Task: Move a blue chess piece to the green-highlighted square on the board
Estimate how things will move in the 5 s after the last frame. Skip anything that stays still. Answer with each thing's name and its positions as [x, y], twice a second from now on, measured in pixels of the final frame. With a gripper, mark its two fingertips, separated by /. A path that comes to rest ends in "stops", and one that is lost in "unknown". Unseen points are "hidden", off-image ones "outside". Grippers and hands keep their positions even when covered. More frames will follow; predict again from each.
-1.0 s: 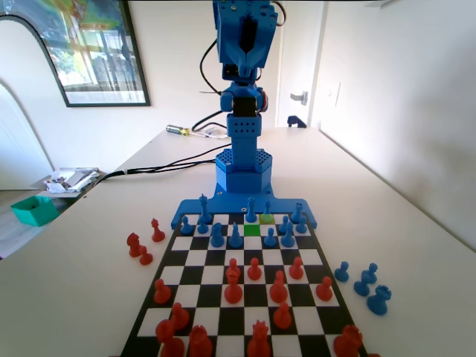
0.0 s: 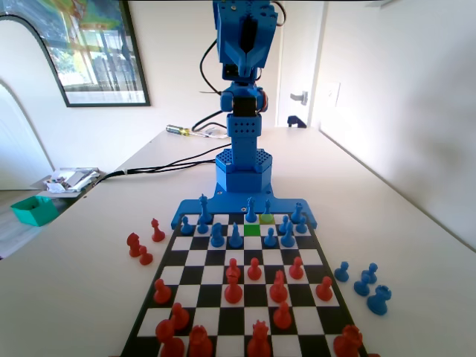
gripper: [239, 95]/[239, 95] [242, 90]/[242, 90] [259, 89]/[259, 89] [260, 170]/[260, 170] [260, 203]/[263, 198] [267, 213]/[270, 207] [265, 217]/[267, 211] [265, 221]/[267, 214] [267, 223]/[268, 219] stops

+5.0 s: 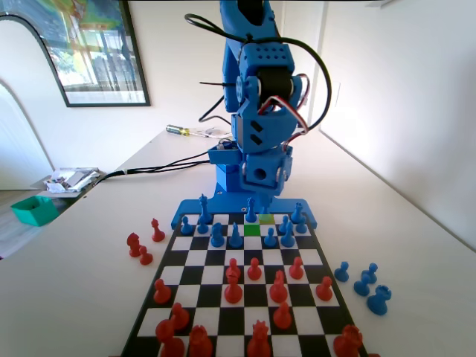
blue chess bishop: [265, 207] [252, 212] [251, 219] [252, 222] stops
gripper: [264, 221]/[265, 220] [253, 226]/[254, 224] [249, 229]/[250, 228] [250, 230]/[251, 228] [249, 232]/[253, 227] [247, 211]/[252, 206] [255, 132]/[255, 132] [242, 97]/[242, 97] [239, 104]/[239, 104] [238, 92]/[238, 92] [238, 91]/[238, 91]

